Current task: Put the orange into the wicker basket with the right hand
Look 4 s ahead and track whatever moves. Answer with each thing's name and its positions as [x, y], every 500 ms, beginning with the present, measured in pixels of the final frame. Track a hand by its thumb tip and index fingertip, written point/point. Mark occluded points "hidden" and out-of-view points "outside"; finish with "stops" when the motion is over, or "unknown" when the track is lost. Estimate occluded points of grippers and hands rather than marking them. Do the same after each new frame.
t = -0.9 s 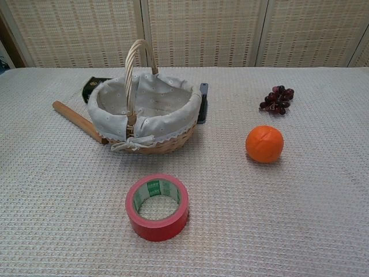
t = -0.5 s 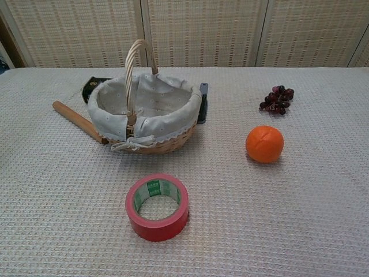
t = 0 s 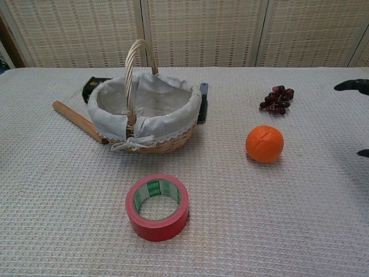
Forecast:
orange: [265, 144] [264, 144] [263, 145] [253, 113] [206, 76] [185, 80] [174, 100] [131, 122] [127, 119]
right robot hand: [358, 153]/[335, 88] [274, 164]/[258, 108] [250, 167]/[244, 118] [236, 130]/[234, 89] [188, 95]/[186, 60] [168, 98]/[168, 65] [157, 102]/[155, 48] [186, 95]/[179, 31] [288, 108]/[265, 36]

